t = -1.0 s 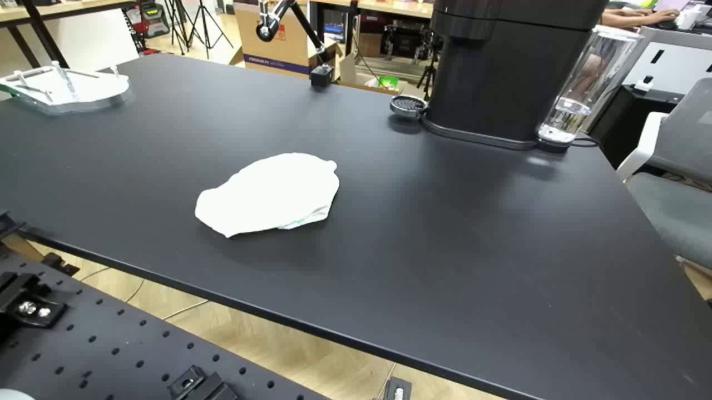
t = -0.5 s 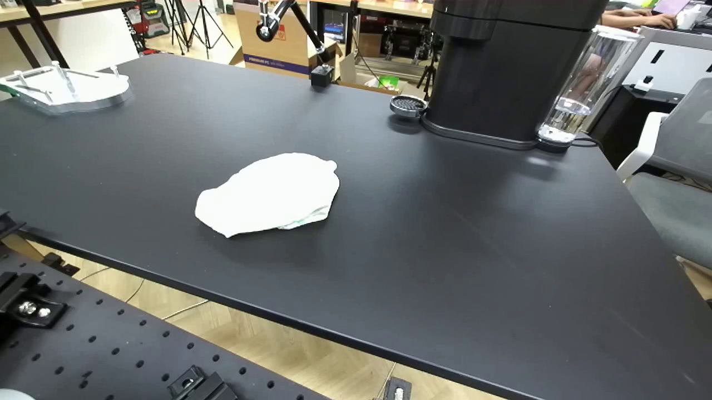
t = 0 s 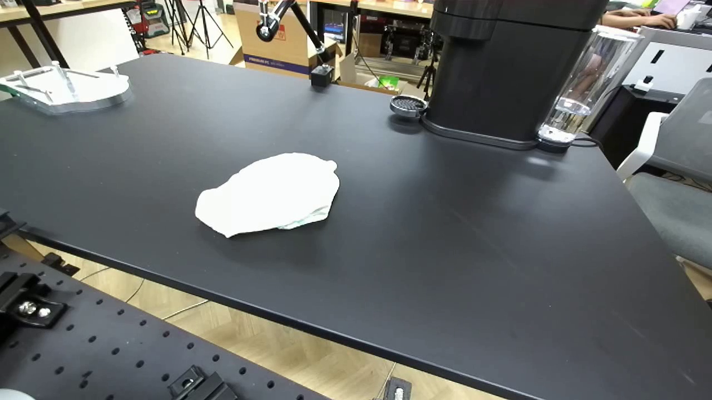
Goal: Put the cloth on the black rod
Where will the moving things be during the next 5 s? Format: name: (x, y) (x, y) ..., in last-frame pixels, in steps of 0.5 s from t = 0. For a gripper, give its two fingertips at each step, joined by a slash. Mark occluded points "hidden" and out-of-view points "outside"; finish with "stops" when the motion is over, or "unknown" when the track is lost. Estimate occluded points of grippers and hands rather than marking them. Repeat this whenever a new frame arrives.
white cloth with green pattern: (271, 194) (271, 194) (271, 194) (271, 195) (271, 195) (274, 187) (278, 129) (271, 50) (263, 27) (268, 22) (274, 33)
black two-finger robot gripper: outside outside outside (272, 166)/(322, 181) (287, 170)/(314, 177) (295, 154)/(306, 157) (291, 122)/(300, 127) outside outside outside outside

